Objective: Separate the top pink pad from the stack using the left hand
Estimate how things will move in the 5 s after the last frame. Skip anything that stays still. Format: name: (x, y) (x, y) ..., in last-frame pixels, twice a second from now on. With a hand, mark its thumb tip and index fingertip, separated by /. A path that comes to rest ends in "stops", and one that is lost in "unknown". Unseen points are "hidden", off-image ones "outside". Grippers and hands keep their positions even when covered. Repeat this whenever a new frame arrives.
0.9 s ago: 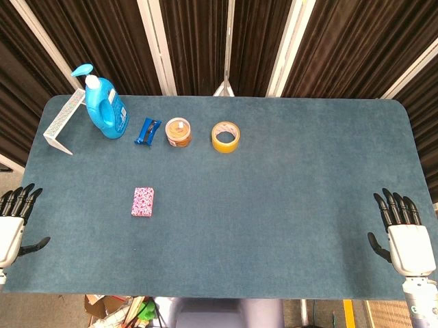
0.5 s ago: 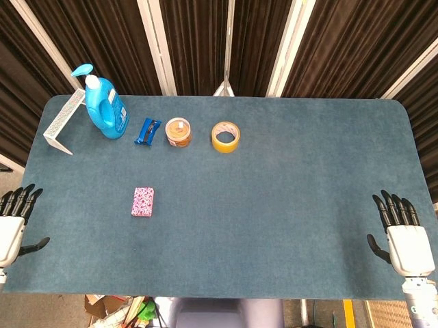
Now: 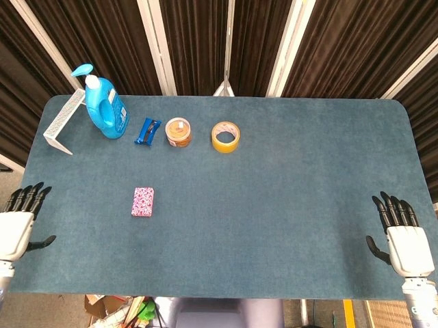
pink patterned pad: (142, 202) (142, 202) (142, 202) (142, 202) (146, 201) (159, 205) (173, 214) (174, 216) (174, 217) (175, 216) (181, 217)
pink patterned pad: (142, 202) (142, 202) (142, 202) (142, 202) (146, 202) (159, 205) (173, 214) (174, 216) (174, 217) (175, 216) (178, 216)
left robot hand: (55, 236)/(51, 187) (88, 221)/(92, 175) (123, 220)/(130, 180) (136, 219)/(143, 183) (140, 218)/(148, 183) (151, 222)/(162, 186) (166, 230)/(178, 196) (167, 232)/(179, 197) (166, 232)/(180, 196) (167, 233)/(179, 199) (172, 232)/(185, 198)

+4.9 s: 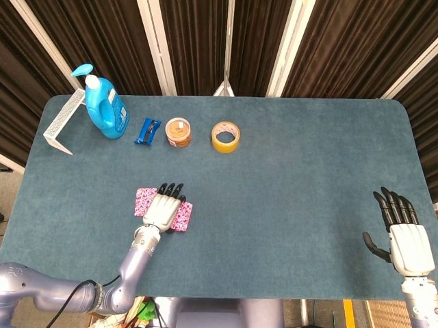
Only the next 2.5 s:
pink patterned pad: (180, 216) (183, 219) (195, 228) (204, 230) stops
left robot hand: (172, 232)/(184, 197) (174, 235)/(188, 201) (185, 243)/(201, 209) (193, 245)/(212, 212) (191, 243)/(213, 204) (133, 224)/(144, 178)

